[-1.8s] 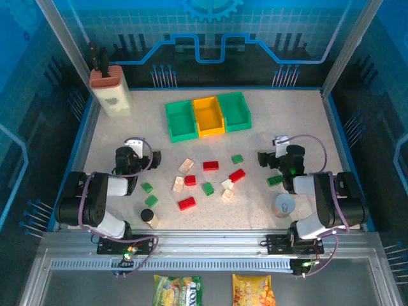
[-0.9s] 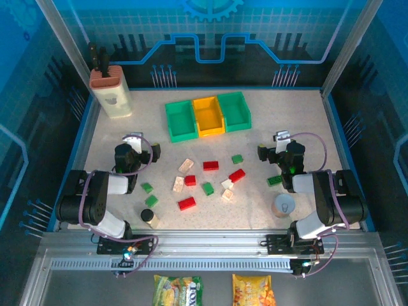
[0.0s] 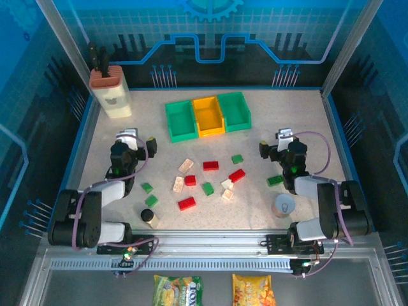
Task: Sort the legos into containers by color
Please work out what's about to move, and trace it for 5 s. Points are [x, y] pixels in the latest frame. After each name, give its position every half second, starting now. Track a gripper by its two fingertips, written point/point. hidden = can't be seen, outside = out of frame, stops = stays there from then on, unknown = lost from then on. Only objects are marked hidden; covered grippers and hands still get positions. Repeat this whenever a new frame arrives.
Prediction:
long green lego brick: [275, 180] [275, 180] [275, 180] [275, 180] [275, 180] [275, 180] [275, 180] [276, 181] [275, 173] [262, 148] [244, 120]
robot's left gripper: [129, 138]/[151, 138] [123, 139]/[145, 133] [125, 143]/[148, 139] [128, 148]/[151, 146] [127, 146]/[150, 145] [127, 146]/[150, 145] [128, 146]/[151, 146] stops
robot's right gripper: [264, 142]/[286, 138] [262, 134]/[282, 133] [263, 151]/[280, 155] [273, 163]/[285, 176] [269, 169]/[277, 182] [269, 173]/[276, 185] [273, 174]/[278, 184] [274, 177]/[279, 185] [275, 178]/[279, 183] [259, 142]/[265, 144] [237, 113]/[242, 113]

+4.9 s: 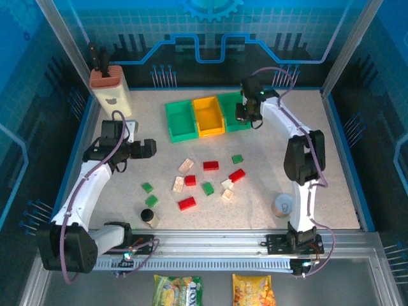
long green lego brick: [245, 120] [241, 120] [237, 122] [237, 124] stops
robot's left gripper: [130, 147]/[152, 146] [130, 148]/[152, 147] [130, 148]/[152, 147] [130, 148]/[152, 147] [133, 152]/[155, 150] [155, 156]/[174, 157] [175, 164]/[191, 167] [178, 164]/[191, 170] [180, 167]/[190, 172] [182, 168]/[188, 171] [182, 164]/[188, 166]
robot's right gripper: [240, 118]/[245, 118] [231, 112]/[236, 111] [234, 125]/[239, 125] [233, 124]/[242, 123] [235, 121]/[245, 120] [236, 140]/[247, 139] [239, 148]/[250, 147] [242, 150]/[253, 149] stops

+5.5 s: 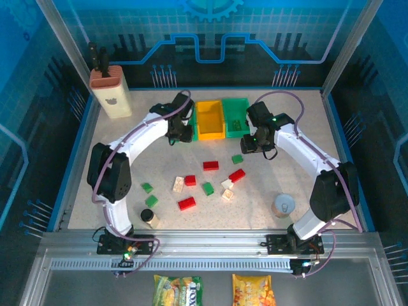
robot's left gripper: [181, 138]/[187, 139] [178, 124]/[184, 124] [180, 124]/[186, 123] [180, 126]/[187, 125] [178, 126]/[187, 126] [171, 122]/[180, 121] [152, 128]/[162, 126] [145, 133]/[156, 133] [145, 141]/[155, 141] stops
robot's right gripper: [246, 150]/[257, 148] [246, 150]/[257, 149] [245, 152]/[256, 150] [244, 152]/[255, 150] [241, 153]/[252, 151] [228, 154]/[240, 152] [209, 159]/[226, 155] [202, 163]/[222, 161] [202, 166]/[220, 164] stops

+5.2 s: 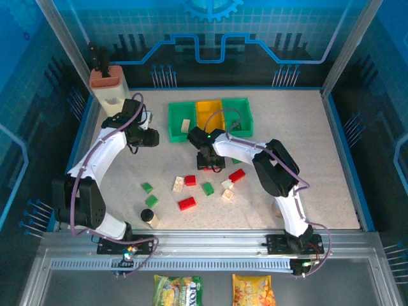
long red lego brick: [211, 166] [211, 156] [210, 134] [210, 123] [209, 120] stops
robot's left gripper: [145, 141]/[155, 141] [145, 141]/[155, 141] [145, 141]/[155, 141] [145, 141]/[155, 140] [146, 141]/[156, 141] [146, 141]/[156, 141] [147, 141]/[157, 141] [153, 144]/[163, 144] [166, 165]/[176, 166] [172, 180]/[182, 182] [172, 185]/[183, 187]
robot's right gripper: [204, 167]/[218, 166] [204, 158]/[217, 157] [203, 134]/[216, 133] [203, 123]/[216, 121] [203, 119]/[216, 118] [201, 118]/[216, 117] [200, 117]/[215, 116] [202, 118]/[217, 116] [216, 142]/[231, 141] [225, 152]/[240, 151] [227, 152]/[243, 151]

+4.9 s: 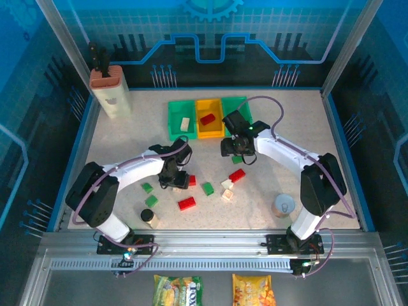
long white lego brick: [178, 184] [178, 184] [177, 184] [178, 172] [180, 156] hidden [180, 115] stops
robot's left gripper: [172, 184]/[183, 187] [172, 187]/[182, 189] [173, 188]/[181, 189] [174, 179]/[182, 180] [180, 151]/[187, 152] [178, 128]/[185, 128] [177, 114]/[184, 114] [177, 115]/[185, 115] [177, 117]/[186, 117] [173, 123]/[182, 123] [156, 137]/[166, 137]
robot's right gripper: [227, 151]/[242, 151] [228, 152]/[243, 151] [228, 152]/[243, 151] [228, 151]/[244, 151] [232, 149]/[248, 149] [237, 150]/[253, 150] [240, 152]/[257, 152] [241, 153]/[257, 153] [241, 152]/[258, 152] [241, 153]/[257, 153] [238, 160]/[254, 159]

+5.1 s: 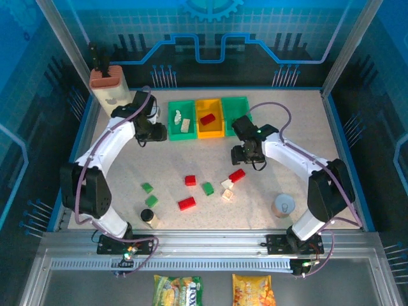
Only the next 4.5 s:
small green lego brick: hidden hidden [237, 159] [237, 156] [236, 153] [236, 150] [238, 125] [238, 115] stops
robot's left gripper: [153, 138]/[163, 138] [145, 148]/[154, 147] stops
robot's right gripper: [237, 161]/[253, 159] [230, 156]/[245, 154] [232, 160]/[246, 157] [232, 161]/[244, 159] [233, 161]/[242, 159] [231, 152]/[240, 151] [233, 125]/[242, 125] [231, 114]/[239, 113] stops

